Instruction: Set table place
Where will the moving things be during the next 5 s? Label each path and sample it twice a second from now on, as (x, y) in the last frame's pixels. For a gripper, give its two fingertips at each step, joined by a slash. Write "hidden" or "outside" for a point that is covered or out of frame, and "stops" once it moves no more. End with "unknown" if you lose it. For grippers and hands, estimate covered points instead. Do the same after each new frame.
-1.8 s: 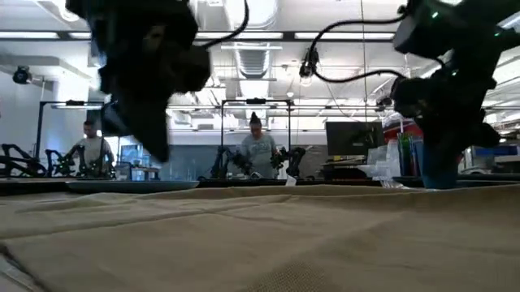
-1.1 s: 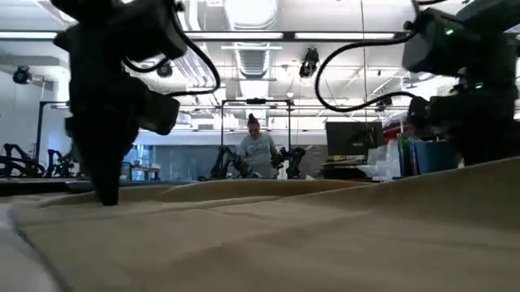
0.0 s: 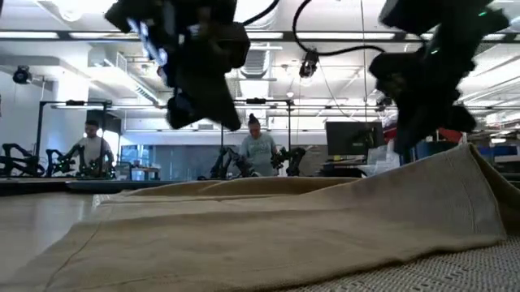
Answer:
tan cloth napkin: (284, 222) (284, 229) (236, 222) (236, 222) (236, 222) (243, 225) (248, 227) (248, 227) (248, 227) (251, 230) (256, 234)
left gripper: (233, 130)/(239, 127) (167, 218)/(177, 217) (67, 187)/(75, 186) (175, 177)/(180, 175) (247, 178)/(251, 176) (298, 185)/(303, 184) (316, 154)/(320, 152) (244, 161)/(250, 159) (217, 169)/(223, 166) (204, 175)/(210, 172) (190, 181)/(198, 179)
right gripper: (396, 152)/(401, 154) (370, 164)/(375, 166) (344, 167)/(349, 170) (352, 157)/(357, 159) (366, 127)/(370, 129) (378, 103)/(383, 105) (384, 110)/(389, 113) (365, 145)/(370, 147) (357, 169)/(362, 171) (367, 172)/(372, 174) (380, 171)/(385, 173)

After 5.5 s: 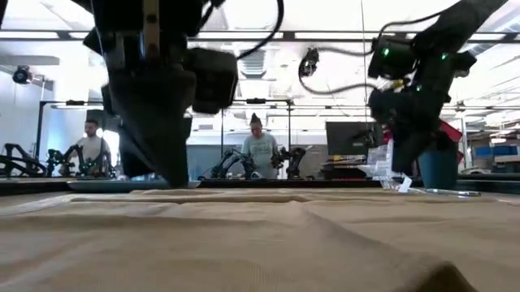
tan cloth napkin: (260, 238) (260, 238) (260, 238) (260, 238) (260, 238) (260, 239) (255, 230) (253, 225) (262, 239) stops
left gripper: (177, 187)/(186, 185) (201, 137)/(207, 135) (174, 168)/(179, 166) (167, 179)/(172, 178) (171, 170)/(176, 168) (171, 176)/(176, 176) (164, 198)/(171, 198) (166, 178)/(173, 177) (172, 149)/(177, 148) (168, 168)/(173, 167) (162, 187)/(167, 186)
right gripper: (392, 170)/(398, 172) (382, 140)/(387, 143) (384, 151)/(388, 153) (381, 164)/(386, 166) (385, 163)/(391, 166) (408, 176)/(415, 178) (468, 197)/(476, 198) (491, 186)/(498, 188) (458, 166)/(465, 168) (456, 169)/(462, 171) (454, 172)/(461, 174)

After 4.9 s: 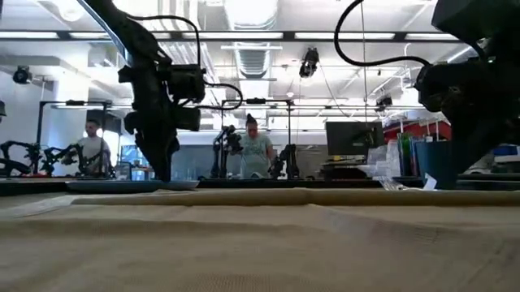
tan cloth napkin: (262, 239) (262, 239) (262, 239) (262, 239) (262, 239) (262, 239) (262, 239) (263, 239) (264, 237) (265, 233) (271, 218)
left gripper: (164, 183)/(169, 182) (160, 190)/(165, 189) (159, 191)/(165, 190) (159, 191)/(165, 190) (159, 191)/(165, 190) (159, 191)/(165, 190) (159, 190)/(164, 189) (169, 185)/(173, 184) (178, 176)/(182, 175) (178, 164)/(182, 163) (166, 137)/(170, 136)
right gripper: (454, 171)/(461, 174) (449, 168)/(455, 171) (424, 173)/(435, 174) (410, 180)/(424, 179) (401, 186)/(417, 183) (403, 189)/(421, 186) (414, 190)/(425, 189) (414, 189)/(420, 190) (409, 176)/(415, 176) (404, 154)/(409, 155) (397, 124)/(402, 124)

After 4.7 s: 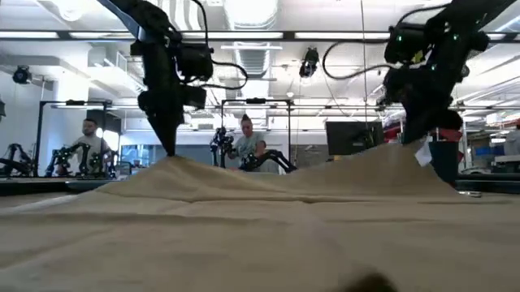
tan cloth napkin: (266, 230) (275, 211) (276, 191) (280, 183) (288, 178) (286, 176) (279, 185) (273, 194) (265, 200) (266, 209) (270, 220)
left gripper: (170, 157)/(174, 156) (164, 123)/(168, 122) (138, 82)/(143, 80) (114, 74)/(120, 72) (95, 51)/(102, 50) (73, 47)/(83, 46) (48, 57)/(60, 56) (48, 70)/(60, 68) (19, 85)/(33, 83) (5, 118)/(13, 115) (0, 157)/(0, 153)
right gripper: (403, 144)/(408, 144) (392, 110)/(398, 111) (402, 62)/(409, 62) (434, 43)/(442, 44) (463, 17)/(473, 17) (478, 10)/(491, 9) (481, 26)/(495, 24) (488, 44)/(503, 42) (496, 67)/(513, 65) (508, 104)/(518, 104) (518, 142)/(518, 144)

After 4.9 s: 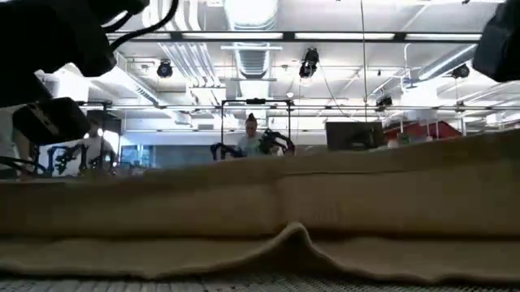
tan cloth napkin: (273, 217) (256, 232) (256, 232) (256, 232) (248, 225) (240, 219) (219, 215) (219, 215) (266, 213) (312, 211) (321, 211)
left gripper: (0, 154)/(0, 151) (0, 166)/(0, 161) (211, 136)/(218, 132) (212, 187)/(218, 184) (221, 191)/(227, 189) (231, 195)/(236, 194) (234, 187)/(240, 186) (245, 177)/(251, 174) (228, 178)/(233, 176) (210, 180)/(216, 177) (193, 160)/(214, 152)
right gripper: (518, 142)/(518, 144) outside (419, 156)/(432, 169) (461, 175)/(471, 182) (441, 184)/(451, 189) (421, 193)/(430, 195) (362, 188)/(368, 191) (332, 159)/(338, 161) (415, 172)/(421, 174) (497, 184)/(503, 186) (475, 150)/(483, 153)

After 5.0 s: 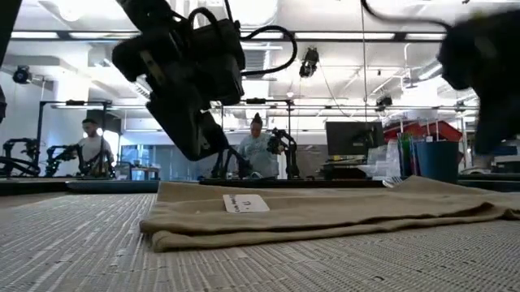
tan cloth napkin: (321, 211) (321, 211) (321, 211) (321, 211) (321, 211) (321, 211) (325, 211) (325, 212) (317, 208) (311, 207) (308, 211)
left gripper: (193, 160)/(214, 152) (197, 148)/(205, 143) (114, 162)/(149, 165) (165, 200)/(207, 185) (135, 207)/(178, 195) (119, 236)/(167, 219) (150, 238)/(178, 222) (167, 213)/(185, 201) (182, 169)/(196, 159) (189, 153)/(204, 141) (188, 180)/(205, 169)
right gripper: (475, 150)/(483, 153) (427, 135)/(434, 138) (444, 126)/(453, 141) (441, 124)/(453, 141) (443, 126)/(453, 142) (443, 127)/(453, 142) (444, 129)/(453, 141) (444, 131)/(453, 141) stops

